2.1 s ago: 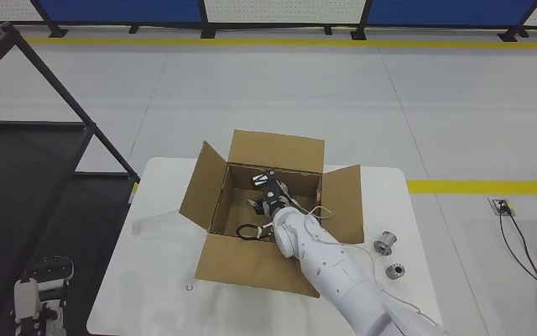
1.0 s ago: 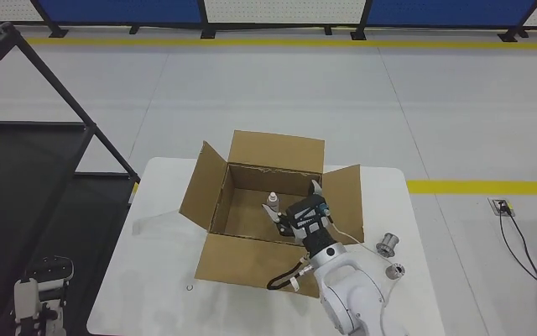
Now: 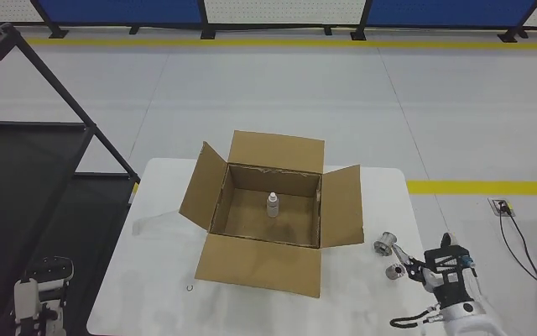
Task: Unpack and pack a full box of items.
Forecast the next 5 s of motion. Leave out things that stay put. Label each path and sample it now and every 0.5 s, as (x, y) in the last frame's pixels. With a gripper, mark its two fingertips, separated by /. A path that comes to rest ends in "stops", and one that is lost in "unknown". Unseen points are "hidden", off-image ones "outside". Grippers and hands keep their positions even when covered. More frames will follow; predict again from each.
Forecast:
small hollow metal cylinder: (395, 271) (395, 271) (395, 271) (405, 241) (396, 211) (349, 197) hidden hidden hidden (250, 219) (252, 223)
robot's left gripper: (50, 260)/(23, 286) (50, 260)/(23, 286) (50, 260)/(23, 286) (50, 260)/(23, 286) (47, 259)/(19, 284) (27, 268)/outside stops
robot's right gripper: (390, 248)/(449, 236) (381, 279)/(424, 264) (383, 276)/(414, 266) (393, 258)/(402, 255) (398, 201)/(410, 198) (301, 197)/(310, 190) (252, 215)/(260, 208) (252, 214)/(259, 208) (238, 216)/(244, 209) (246, 215)/(252, 209) (245, 225)/(254, 213)

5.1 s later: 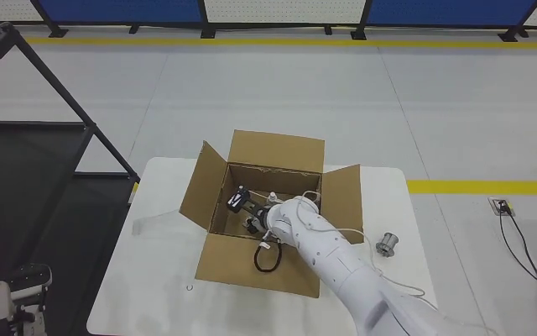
flanged metal cylinder: (387, 245) (387, 245) (387, 245) (387, 245) (387, 245) (387, 245) (386, 244) (368, 226) (350, 207) hidden hidden
robot's right gripper: (242, 227)/(255, 210) (229, 225)/(248, 196) (228, 210)/(258, 176) (320, 237)/(377, 211) (378, 253)/(430, 261) (364, 243)/(410, 253) (376, 239)/(397, 244) (393, 230)/(407, 235) (391, 209)/(408, 210) (270, 207)/(284, 198) (278, 207)/(291, 200)

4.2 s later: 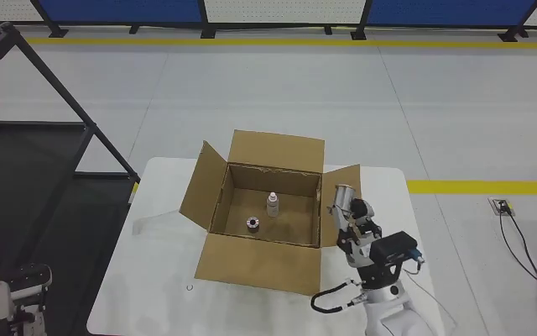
flanged metal cylinder: (342, 200) hidden hidden hidden hidden (284, 223) (286, 227) stops
robot's left gripper: (27, 268)/outside (27, 268)/outside (27, 268)/outside (27, 268)/outside (27, 268)/outside (27, 268)/outside (27, 268)/outside (27, 268)/outside (89, 227)/(93, 225) (104, 209)/(119, 210) (144, 198)/(166, 189)
robot's right gripper: (335, 205)/(352, 200) (269, 202)/(283, 194) (282, 210)/(294, 204) (280, 211)/(291, 204) (280, 213)/(291, 207) (276, 217)/(297, 207) (266, 213)/(309, 194) (273, 209)/(322, 192) (293, 215)/(333, 198) (318, 221)/(349, 206) (353, 203)/(376, 200)

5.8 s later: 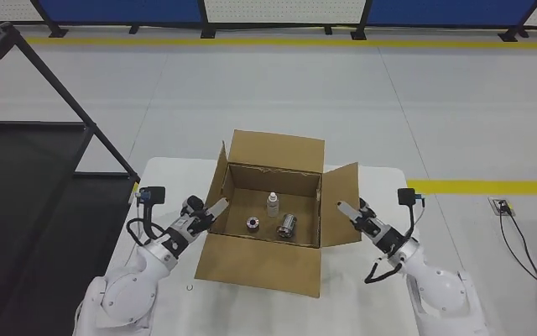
robot's left gripper: (197, 202)/(227, 201) (220, 206)/(253, 204) (224, 207)/(258, 207) (231, 214)/(266, 214) (234, 216)/(269, 216) (233, 217)/(268, 216) (227, 202)/(259, 200) (171, 191)/(195, 190) (163, 234)/(178, 236) (176, 266)/(193, 271) (200, 264)/(213, 270)
robot's right gripper: (338, 205)/(351, 204) (313, 206)/(319, 204) (304, 201)/(314, 203) (290, 200)/(308, 204) (286, 201)/(307, 202) (282, 201)/(306, 203) (288, 188)/(308, 192) (299, 170)/(318, 178) (310, 146)/(327, 163) (314, 140)/(333, 158) (314, 141)/(325, 160)

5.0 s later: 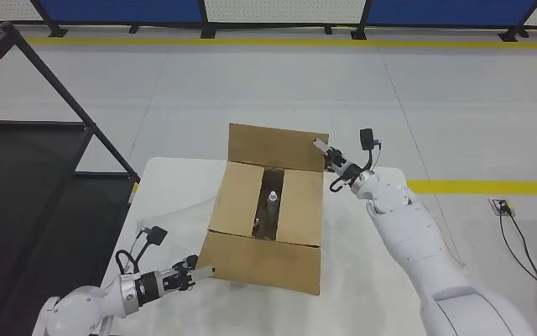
robot's left gripper: (200, 264)/(213, 270) (200, 228)/(218, 230) (209, 203)/(241, 200) (219, 195)/(255, 192) (228, 188)/(267, 186) (206, 175)/(239, 163) (147, 202)/(168, 178) (147, 215)/(166, 187) (161, 235)/(177, 203) (178, 228)/(193, 198) (188, 221)/(190, 188)
robot's right gripper: (314, 141)/(325, 160) (320, 135)/(325, 152) (310, 141)/(319, 152) (295, 163)/(311, 175) (290, 166)/(305, 187) (297, 177)/(307, 198) (300, 176)/(308, 196) (298, 178)/(307, 198) (295, 189)/(306, 206) stops

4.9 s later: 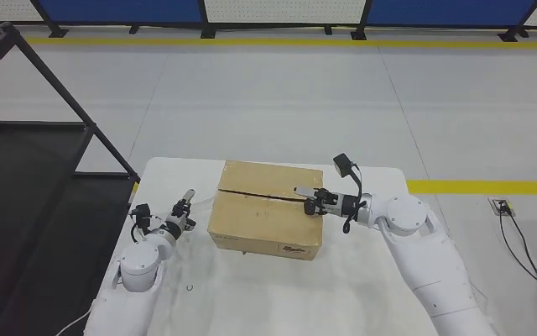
clear tape strip: (175, 214) (169, 207) (162, 188) (170, 175) (182, 163) (209, 161) (230, 164) (243, 168) (253, 176) (260, 185) (263, 189)
robot's left gripper: (188, 223)/(192, 189) (179, 209)/(175, 176) (168, 190)/(164, 159) (172, 173)/(172, 145) (181, 165)/(192, 142) (202, 167)/(221, 145) (217, 169)/(240, 150) (232, 169)/(260, 151) (237, 169)/(265, 151) (232, 166)/(258, 149) (181, 174)/(200, 153)
robot's right gripper: (295, 190)/(307, 205) (296, 191)/(308, 207) (298, 192)/(309, 207) (301, 191)/(311, 208) (305, 189)/(313, 205) (310, 188)/(317, 206) (314, 187)/(320, 206) (320, 189)/(324, 207) (327, 180)/(325, 199) (328, 174)/(320, 193) (312, 177)/(314, 195)

